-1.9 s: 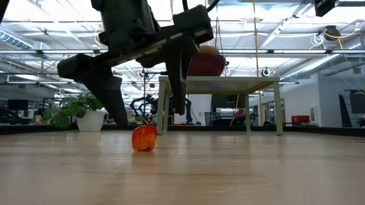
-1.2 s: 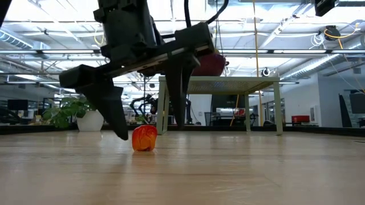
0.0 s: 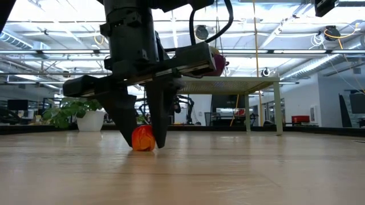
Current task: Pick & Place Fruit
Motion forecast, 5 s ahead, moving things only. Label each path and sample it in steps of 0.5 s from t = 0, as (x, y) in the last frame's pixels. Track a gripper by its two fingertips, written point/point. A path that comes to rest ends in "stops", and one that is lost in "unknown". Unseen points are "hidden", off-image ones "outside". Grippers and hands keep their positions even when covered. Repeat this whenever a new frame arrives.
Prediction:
red-orange toy fruit: (144, 138) (167, 98) (185, 63) (187, 50) (189, 38) (186, 36) (182, 42) (182, 48) (183, 51) (186, 53) (189, 54)
robot's left gripper: (137, 155)/(160, 151) (149, 148)/(158, 146) (191, 55)/(196, 51) (198, 17)/(201, 14) (196, 30)/(199, 28) (186, 39)/(189, 37) (185, 40)/(187, 39) (185, 50)/(187, 48) (186, 53)/(189, 51) (183, 55)/(190, 51) (183, 55)/(190, 50)

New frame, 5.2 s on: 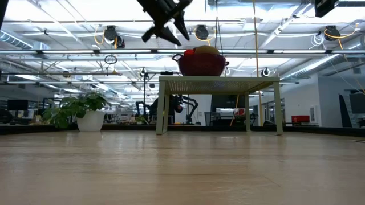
robot's left gripper: (182, 46)/(190, 40) (186, 15)/(187, 14) (183, 3)/(183, 3) (168, 19)/(168, 19) (133, 26)/(133, 26) (102, 33)/(102, 33) (91, 41)/(91, 41) (87, 39)/(87, 38) stops
robot's right gripper: outside outside outside outside (288, 1)/(288, 1) (285, 9)/(285, 9) (289, 16)/(289, 16) outside outside outside outside

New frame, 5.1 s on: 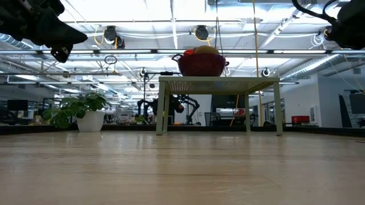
knife with wooden handle: (362, 141) (362, 141) (362, 141) (362, 141) (362, 141) (361, 141) (359, 137) (352, 124) (343, 105) (329, 78) (311, 58)
robot's right gripper: outside outside outside outside outside outside outside outside outside (337, 77)/(346, 83) (307, 60)/(312, 67)

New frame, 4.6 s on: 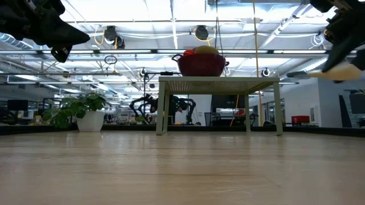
knife with wooden handle: (326, 73) (307, 55) (288, 37) (276, 30) (267, 31) (259, 32) (255, 46) (251, 60) (248, 71) (250, 72) (251, 74)
robot's left gripper: (90, 39)/(89, 38) (90, 39)/(89, 38) (90, 38)/(90, 37) (95, 35)/(95, 35) (95, 35)/(95, 35) (95, 31)/(95, 31) stops
robot's right gripper: (326, 72)/(333, 78) (302, 56)/(307, 63) (283, 36)/(287, 41) (272, 29)/(274, 34) (259, 25)/(261, 30) (257, 30)/(259, 33) (254, 45)/(257, 48) (251, 60)/(255, 62) (250, 70)/(254, 72) (251, 71)/(255, 73) (250, 76)/(255, 78)

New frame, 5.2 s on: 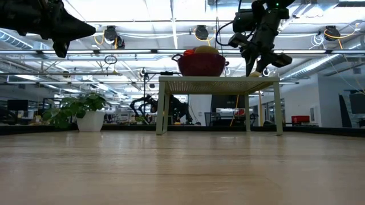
knife with wooden handle: (252, 75) (246, 75) (241, 75) (237, 75) stops
robot's left gripper: (96, 31)/(96, 30) (96, 31)/(96, 30) (96, 33)/(96, 32) (96, 31)/(96, 30) (97, 25)/(97, 24) (98, 24)/(97, 22) (98, 25)/(98, 24) (98, 29)/(98, 28) (97, 33)/(97, 32) (94, 28)/(94, 27) (79, 22)/(78, 21)
robot's right gripper: (250, 76)/(254, 78) (245, 75)/(252, 78) (248, 73)/(252, 75) (259, 52)/(259, 52) (263, 35)/(263, 35) (275, 21)/(275, 21) (280, 40)/(280, 40) (284, 44)/(284, 44) (278, 53)/(278, 53) stops

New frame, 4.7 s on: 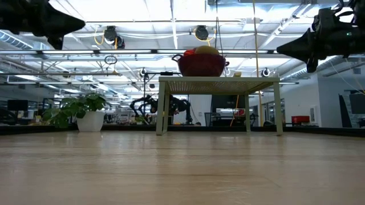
robot's left gripper: (86, 24)/(85, 23) (83, 33)/(82, 32) (84, 44)/(83, 43) (84, 45)/(83, 44) (84, 42)/(83, 41) stops
robot's right gripper: (277, 50)/(277, 50) (277, 53)/(277, 53) (278, 60)/(278, 60) (273, 66)/(273, 66) (274, 77)/(274, 77) stops

